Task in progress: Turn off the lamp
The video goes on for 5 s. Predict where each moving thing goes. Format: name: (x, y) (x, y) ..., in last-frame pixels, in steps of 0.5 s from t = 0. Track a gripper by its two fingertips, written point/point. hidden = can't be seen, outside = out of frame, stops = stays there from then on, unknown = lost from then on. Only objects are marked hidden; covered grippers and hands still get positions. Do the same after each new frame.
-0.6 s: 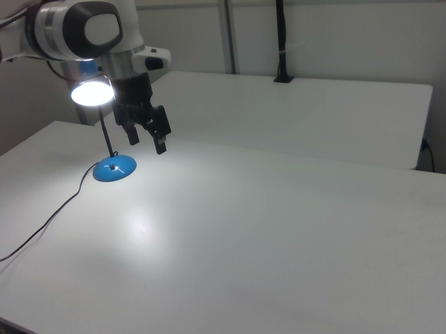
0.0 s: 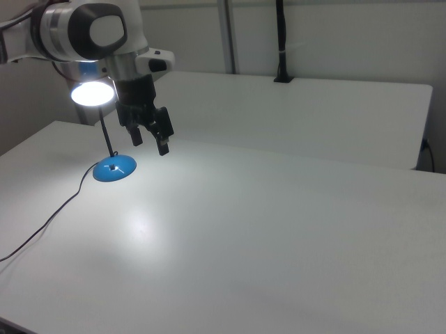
gripper: (164, 154)/(140, 145) (165, 153)/(141, 145) (158, 157)/(150, 155) (143, 156)/(142, 156) (129, 160)/(128, 160) (111, 165)/(111, 165) (118, 163)/(117, 163) (119, 166)/(119, 166) (117, 164)/(117, 164) (113, 165)/(113, 165) (113, 166)/(113, 166)

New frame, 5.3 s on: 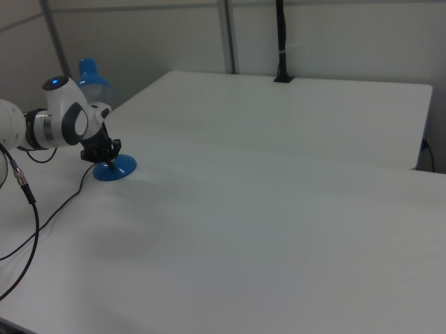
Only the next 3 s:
gripper: (113, 166)/(113, 166) (114, 167)/(114, 167) (118, 180)/(118, 180) (117, 180)/(117, 180) (108, 150)/(88, 150) (144, 149)/(115, 145) (160, 147)/(131, 140)

